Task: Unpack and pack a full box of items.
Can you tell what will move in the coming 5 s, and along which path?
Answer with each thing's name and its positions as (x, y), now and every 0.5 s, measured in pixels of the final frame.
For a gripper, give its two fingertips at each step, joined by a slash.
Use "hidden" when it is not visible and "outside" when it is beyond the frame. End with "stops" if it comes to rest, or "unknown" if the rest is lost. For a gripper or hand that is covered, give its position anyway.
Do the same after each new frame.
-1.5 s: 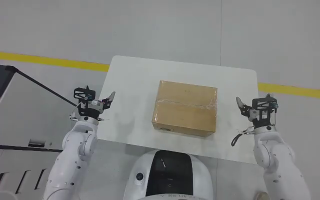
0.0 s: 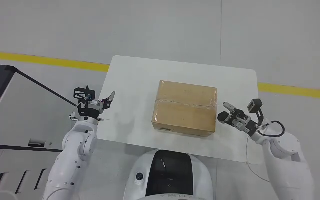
clear tape strip: (186, 104) (186, 104) (186, 104) (186, 104) (185, 103) (174, 96) (164, 89) (154, 86) (149, 87) stops
right gripper: (219, 117)/(224, 103) (221, 113)/(223, 104) (218, 111)/(220, 104) (217, 109)/(218, 105) (213, 101)/(214, 97) (194, 91)/(195, 87) (175, 81)/(176, 77) (155, 73)/(155, 70) (135, 65)/(135, 62) stops

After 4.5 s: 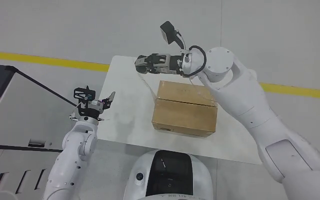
clear tape strip: (149, 87) (149, 87) (145, 90) (141, 92) (147, 103) (149, 111) stops
left gripper: (114, 92)/(87, 85) (114, 92)/(87, 85) (114, 92)/(87, 85) (114, 92)/(87, 85) (114, 92)/(87, 85) (114, 92)/(87, 85) (115, 92)/(88, 85) (128, 92)/(102, 84) (151, 96)/(127, 84) (163, 97)/(141, 88) (161, 95)/(142, 88)
right gripper: (135, 65)/(135, 62) (135, 65)/(135, 62) (136, 73)/(132, 68) (136, 80)/(129, 73) (140, 81)/(124, 69) (155, 72)/(140, 56) (204, 72)/(208, 50) (217, 86)/(225, 65) (226, 90)/(235, 68) (228, 95)/(237, 73) (227, 96)/(235, 75)

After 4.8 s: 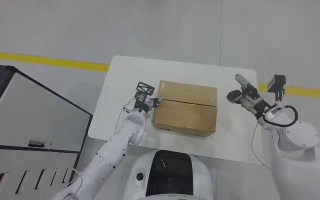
left gripper: (163, 94)/(143, 88) (159, 95)/(139, 88) (151, 92)/(131, 87) (158, 100)/(137, 92) (157, 98)/(136, 92) (148, 94)/(127, 89) (146, 99)/(124, 91) (146, 102)/(123, 93) (144, 103)/(121, 94) stops
right gripper: (227, 96)/(236, 75) (227, 96)/(234, 75) (227, 96)/(234, 75) (227, 97)/(234, 76) (227, 98)/(234, 76) (228, 98)/(236, 76) (226, 105)/(239, 83) (226, 109)/(236, 88) (218, 106)/(225, 87) (217, 105)/(224, 86) (213, 97)/(220, 79)

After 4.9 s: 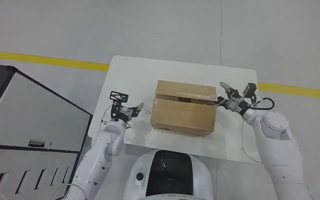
brown cardboard box: (183, 107) (185, 103) (184, 103) (183, 105) (183, 103) stops
left gripper: (143, 103)/(121, 94) (143, 103)/(121, 94) (143, 103)/(121, 94) (143, 103)/(121, 94) (143, 102)/(121, 94) (144, 100)/(121, 92) (145, 97)/(121, 88) (139, 86)/(114, 83) (139, 86)/(114, 83) (139, 86)/(114, 83) (141, 90)/(116, 85)
right gripper: (214, 101)/(220, 82) (211, 81)/(221, 64) (207, 81)/(213, 64) (206, 82)/(210, 67) (211, 73)/(221, 56) (221, 70)/(238, 53) (231, 79)/(257, 63) (219, 104)/(237, 95) (217, 107)/(227, 99) (211, 110)/(224, 103) (204, 125)/(216, 120)

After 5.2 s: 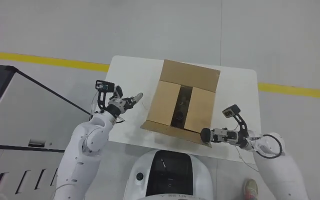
left gripper: (142, 93)/(118, 86) (145, 103)/(122, 93) (145, 98)/(123, 90) (146, 94)/(125, 88) (151, 88)/(136, 92) (157, 82)/(151, 96) (174, 81)/(168, 94) (195, 88)/(184, 98) (199, 96)/(187, 101) (203, 97)/(191, 102) (206, 101)/(194, 103)
right gripper: (201, 134)/(211, 130) (195, 140)/(198, 143) (199, 140)/(197, 146) (201, 132)/(208, 132) (229, 113)/(255, 109) (257, 97)/(299, 92) stops

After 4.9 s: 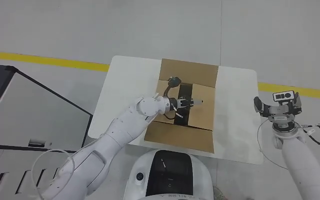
brown cardboard box: (182, 105) (183, 106) (183, 106) (183, 106) (183, 106) (183, 106) (183, 106) (187, 106) stops
left gripper: (203, 101)/(191, 104) (220, 101)/(207, 105) (236, 112)/(221, 115) (211, 104)/(199, 107) (207, 103)/(196, 106) (218, 107)/(206, 109) (230, 111)/(216, 112) (236, 118)/(223, 118) (237, 118)/(223, 118) (227, 107)/(214, 108) (212, 107)/(199, 104)
right gripper: (256, 97)/(298, 92) (256, 97)/(298, 92) (256, 97)/(298, 92) (256, 97)/(298, 92) (256, 97)/(298, 92) (256, 97)/(298, 92) (256, 97)/(298, 92) (243, 96)/(274, 87) (233, 101)/(254, 88) (227, 113)/(239, 99) (223, 113)/(232, 99)

